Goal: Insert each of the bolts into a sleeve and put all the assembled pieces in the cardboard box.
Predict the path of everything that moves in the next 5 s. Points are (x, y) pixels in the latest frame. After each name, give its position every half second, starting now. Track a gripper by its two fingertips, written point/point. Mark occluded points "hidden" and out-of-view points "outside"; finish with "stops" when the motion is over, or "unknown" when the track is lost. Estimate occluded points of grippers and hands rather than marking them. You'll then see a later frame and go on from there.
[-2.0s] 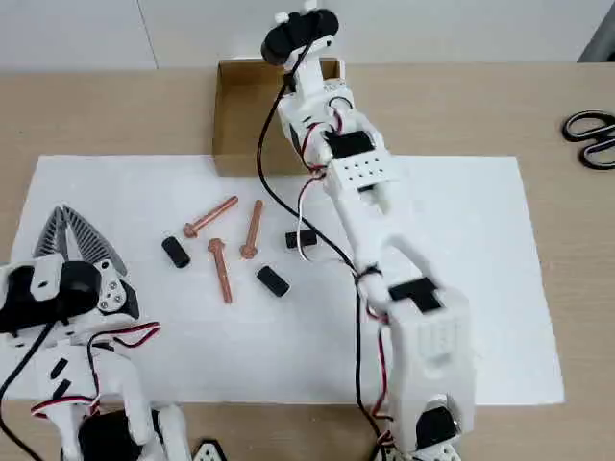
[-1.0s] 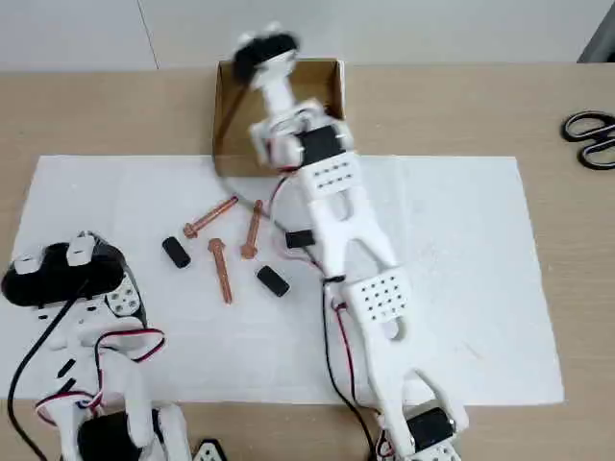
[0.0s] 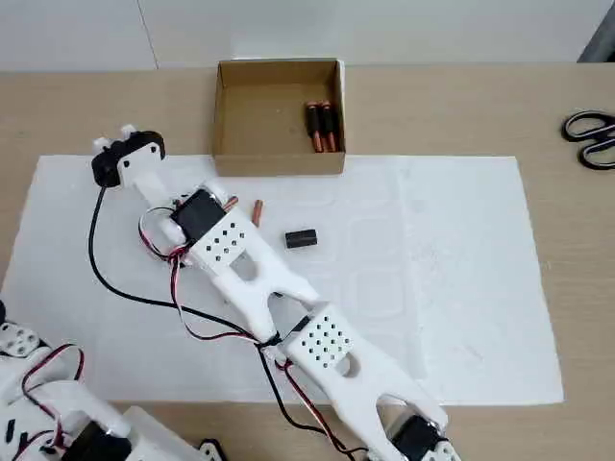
black sleeve: (176, 252) hidden hidden hidden hidden hidden hidden (374, 206) (392, 247) hidden hidden
left gripper: outside outside outside outside outside (51, 240)/(64, 238) (119, 241)/(140, 239) (186, 242)/(215, 240) (204, 256)/(233, 255) (209, 262)/(228, 261) (211, 254)/(226, 252)
right gripper: (166, 241)/(189, 223) (166, 251)/(190, 233) (167, 258)/(189, 242) (168, 257)/(184, 245) (189, 221)/(206, 210) (244, 174)/(263, 165) (299, 192)/(320, 184) (354, 211)/(377, 203) (383, 256)/(406, 249) (390, 266)/(413, 259) (390, 262)/(414, 255)

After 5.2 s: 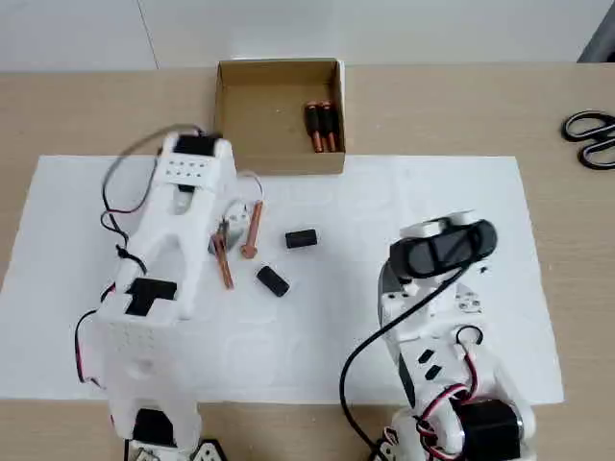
black sleeve: hidden (379, 233) (357, 218) (331, 228) (330, 223) (330, 219) (327, 222) (318, 228) (312, 227) (320, 225) (334, 226)
copper bolt: (222, 257) (213, 196) (261, 100) (304, 139) (289, 167) (296, 175) (307, 185) (307, 197) (305, 211) (318, 221) (334, 227)
left gripper: (211, 250)/(226, 247) (202, 185)/(217, 181) (250, 94)/(275, 94) (289, 140)/(315, 134) (270, 156)/(298, 154) (273, 164)/(301, 160) (284, 173)/(311, 169) (287, 182)/(312, 182) (278, 190)/(331, 207) (238, 175)/(294, 199) (176, 160)/(206, 175)
right gripper: (390, 259)/(413, 254) (366, 239)/(393, 231) (345, 219)/(371, 210) (318, 230)/(343, 219) (318, 226)/(343, 214) (317, 223)/(343, 209) (315, 226)/(340, 211) (305, 234)/(328, 216) (300, 235)/(324, 217) (308, 232)/(333, 216) (322, 219)/(346, 205)

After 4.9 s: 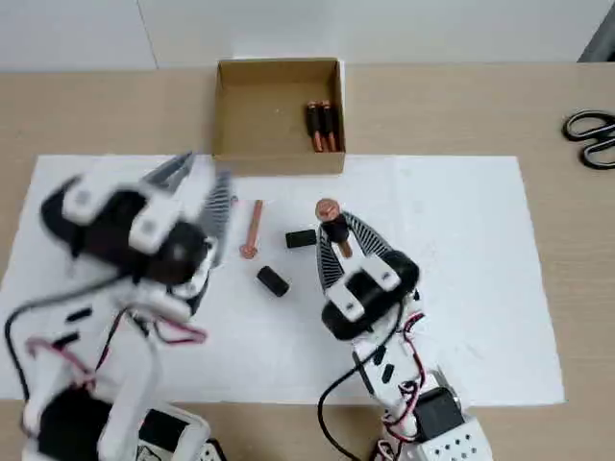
black sleeve: (334, 226) hidden (296, 74) (289, 84) (286, 109) hidden hidden (299, 126) stops
copper bolt: (334, 227) hidden hidden hidden (288, 113) hidden hidden (300, 132) stops
left gripper: (191, 153)/(226, 171) (115, 187)/(129, 190) (75, 197)/(83, 197) (68, 198)/(77, 198) (68, 198)/(77, 198) (67, 198)/(76, 198) (65, 238)/(75, 238) (31, 267)/(40, 263) stops
right gripper: (321, 230)/(346, 214) (325, 178)/(348, 168) (297, 100)/(318, 94) (283, 92)/(303, 87) (280, 114)/(300, 109) (281, 126)/(309, 119) (290, 115)/(318, 109) (258, 180)/(284, 168) (258, 236)/(286, 221) (257, 276)/(285, 259) (259, 288)/(283, 273)

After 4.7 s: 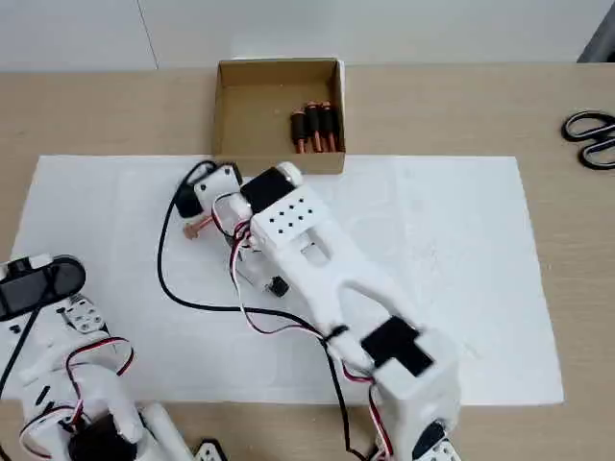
black sleeve: (273, 280) hidden hidden hidden hidden (412, 236) (431, 257) stops
copper bolt: hidden hidden hidden hidden (249, 232) (249, 232) (252, 233) (260, 232) (244, 230) (237, 233) (235, 234)
left gripper: (31, 267)/(40, 263) (31, 267)/(40, 263) (52, 257)/(66, 253) (105, 232)/(131, 228) (159, 206)/(195, 204) (229, 210)/(265, 214) (243, 237)/(273, 241) (251, 234)/(269, 235) (236, 225)/(244, 236) (228, 225)/(230, 243) (222, 209)/(237, 229)
right gripper: (257, 287)/(284, 271) (261, 288)/(282, 274) (275, 280)/(292, 268) (304, 259)/(322, 248) (332, 237)/(352, 229) (402, 245)/(426, 240) (421, 263)/(446, 260) stops

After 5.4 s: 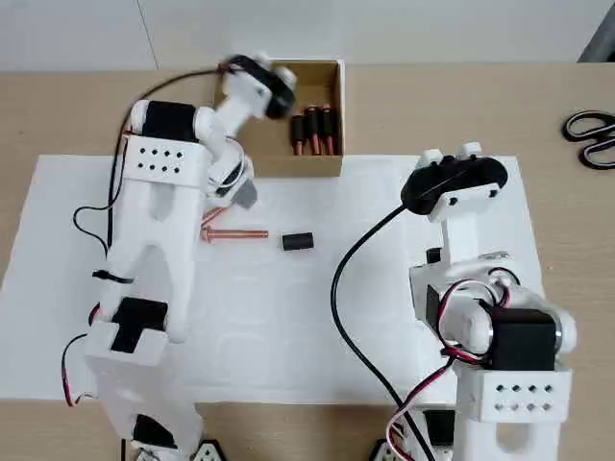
black sleeve: (435, 257) (435, 257) (435, 257) (435, 257) (435, 257) (377, 257) hidden (348, 201) (326, 195) (336, 189) (337, 190)
copper bolt: (235, 234) (235, 234) (235, 234) (235, 234) (234, 241) (253, 140) (284, 112) (307, 91) (308, 94) (302, 122) (317, 145)
left gripper: (213, 187)/(249, 206) (220, 228)/(262, 206) (219, 237)/(249, 197) (218, 259)/(235, 224) (222, 246)/(232, 233) (237, 137)/(251, 127) (272, 102)/(293, 97) (294, 87)/(319, 86) (295, 93)/(322, 91) (286, 117)/(316, 115) (300, 138)/(330, 136)
right gripper: (424, 264)/(449, 261) (424, 264)/(449, 261) (424, 264)/(449, 261) (424, 264)/(449, 261) (424, 264)/(449, 261) (367, 266)/(391, 257) (350, 221)/(374, 211) (335, 202)/(361, 190) (312, 196)/(339, 182) (322, 190)/(349, 178) (324, 192)/(349, 178)

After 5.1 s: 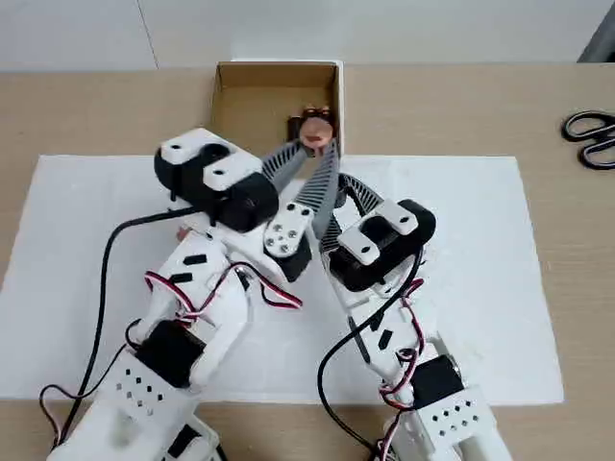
black sleeve: (337, 190) (340, 194) (340, 197) (340, 199) (341, 205) (332, 152) (308, 104) (283, 89) hidden (277, 116) (277, 116)
copper bolt: (320, 150) (327, 155) (334, 172) (339, 192) (342, 205) hidden hidden (283, 95) hidden (278, 123) (278, 123)
left gripper: (303, 142)/(332, 140) (310, 143)/(339, 145) (318, 160)/(346, 164) (322, 174)/(360, 188) (283, 138)/(333, 155) (180, 158)/(207, 164) (76, 222)/(86, 221) (5, 267)/(15, 265) (5, 268)/(16, 266) (7, 270)/(18, 268) (10, 276)/(20, 273)
right gripper: (324, 192)/(349, 178) (327, 196)/(352, 181) (327, 200)/(353, 185) (327, 201)/(354, 186) (327, 205)/(354, 191) (321, 156)/(346, 145) (299, 111)/(321, 103) (273, 100)/(294, 95) (269, 120)/(293, 114) (270, 139)/(299, 133) (258, 171)/(285, 159)

